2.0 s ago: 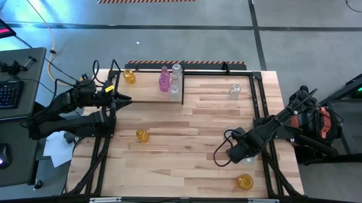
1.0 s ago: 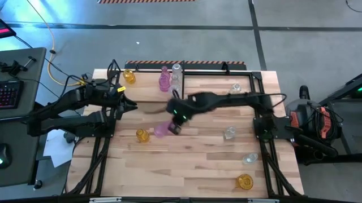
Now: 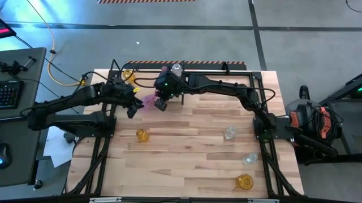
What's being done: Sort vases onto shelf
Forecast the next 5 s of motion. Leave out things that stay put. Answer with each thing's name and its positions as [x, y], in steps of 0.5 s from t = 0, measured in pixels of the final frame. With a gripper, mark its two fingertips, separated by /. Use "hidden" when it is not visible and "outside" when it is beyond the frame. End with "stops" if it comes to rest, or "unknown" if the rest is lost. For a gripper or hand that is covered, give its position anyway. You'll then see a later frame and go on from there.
pink glass vase: [150, 100] [152, 96] [156, 102] [159, 106] [160, 104] [162, 106] [162, 105] [161, 105] [161, 105] [161, 109] [160, 112]
robot's left gripper: [143, 103]/[144, 106] [148, 98]/[150, 101] [154, 98]/[156, 101] [154, 98]/[156, 101] [154, 98]/[156, 101] [149, 101]/[151, 104] [145, 103]/[146, 106] [142, 102]/[143, 105] [138, 101]/[139, 104] stops
robot's right gripper: [155, 95]/[155, 95] [156, 92]/[156, 92] [155, 93]/[155, 93] [156, 99]/[156, 99] [157, 97]/[157, 97] [158, 108]/[158, 106] [158, 106]/[159, 100] [157, 107]/[157, 100] [158, 104]/[158, 102] stops

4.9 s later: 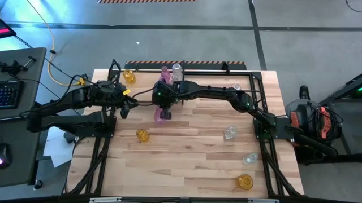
pink glass vase: [160, 112] [160, 109] [162, 103] [162, 99] [162, 96] stops
robot's left gripper: [137, 101]/[139, 104] [137, 101]/[139, 104] [137, 100]/[139, 103] [137, 100]/[139, 103] [137, 100]/[139, 103] [137, 101]/[139, 104] [138, 103]/[139, 106] [150, 102]/[151, 106] [153, 101]/[155, 104] [150, 101]/[152, 103] [153, 103]/[155, 105]
robot's right gripper: [158, 105]/[158, 105] [158, 103]/[158, 103] [161, 95]/[161, 95] [162, 89]/[162, 89] [162, 86]/[162, 86] stops

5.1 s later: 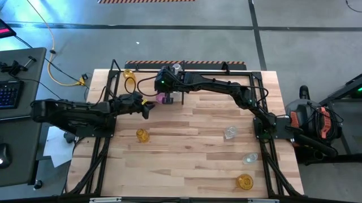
robot's left gripper: [154, 103]/[156, 105] [156, 102]/[158, 104] [161, 100]/[163, 102] [160, 101]/[162, 103] [160, 100]/[162, 102] [160, 100]/[162, 102] [160, 100]/[162, 102] [159, 100]/[161, 102] [154, 96]/[156, 98] [132, 90]/[132, 93] [120, 110]/[119, 113]
robot's right gripper: [161, 85]/[161, 85] [161, 86]/[161, 86] [161, 86]/[161, 86] [160, 87]/[160, 87] [160, 88]/[160, 88] [160, 89]/[160, 89] [160, 88]/[160, 85] [152, 83]/[153, 80] [151, 80]/[153, 77] [151, 100]/[152, 96] [151, 98]/[152, 95]

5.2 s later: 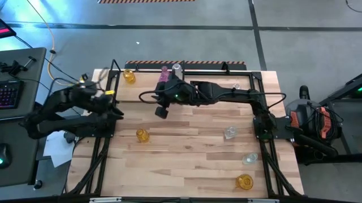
amber glass vase: [143, 135] [143, 135] [143, 135] [143, 135] [144, 136] [133, 126] [130, 105] [129, 92] [130, 89] stops
robot's left gripper: [124, 115]/[124, 118] [134, 119]/[134, 123] [140, 125]/[139, 129] [142, 128]/[141, 132] [141, 130]/[141, 131] [130, 122]/[130, 122] [128, 101]/[128, 101] [126, 90]/[126, 90] [125, 84]/[125, 84] stops
robot's right gripper: [152, 96]/[153, 93] [156, 98]/[157, 95] [156, 99]/[157, 96] [157, 102]/[158, 99] [157, 106]/[158, 102] stops

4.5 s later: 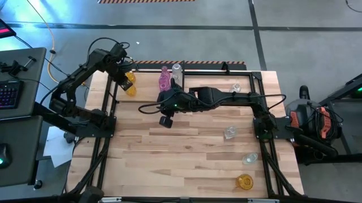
robot's left gripper: [126, 84]/[126, 84] [126, 83]/[126, 83] [126, 82]/[126, 82] [125, 82]/[126, 84] [125, 82]/[126, 84] [124, 81]/[125, 83] [122, 69]/[123, 70] [103, 71]/[105, 73] [112, 94]/[113, 96] [126, 105]/[126, 105] [129, 92]/[129, 92]
robot's right gripper: [157, 107]/[158, 104] [157, 108]/[158, 105] [157, 108]/[158, 105] [157, 108]/[158, 105] [157, 108]/[158, 105] [157, 110]/[158, 107] [153, 107]/[154, 104] [139, 97]/[141, 94] [139, 92]/[140, 91] [136, 88]/[137, 86] [136, 83]/[138, 80]

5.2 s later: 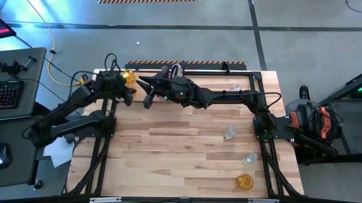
amber glass vase: [129, 89] [129, 89] [129, 87] [129, 86] [129, 84] [129, 83] stops
robot's left gripper: [136, 91]/[136, 91] [142, 103]/[142, 103] [135, 97]/[135, 97] [132, 93]/[132, 93] [129, 89]/[129, 89] [128, 87]/[128, 87] [128, 87]/[128, 87] [129, 89]/[129, 89] [127, 87]/[127, 87] [129, 84]/[129, 84] [128, 84]/[128, 84]
robot's right gripper: [137, 81]/[138, 78] [137, 80]/[139, 78] [138, 82]/[140, 80] [137, 85]/[139, 82] [136, 87]/[138, 84] [136, 89]/[137, 87] [141, 96]/[142, 93] [156, 97]/[157, 94] stops

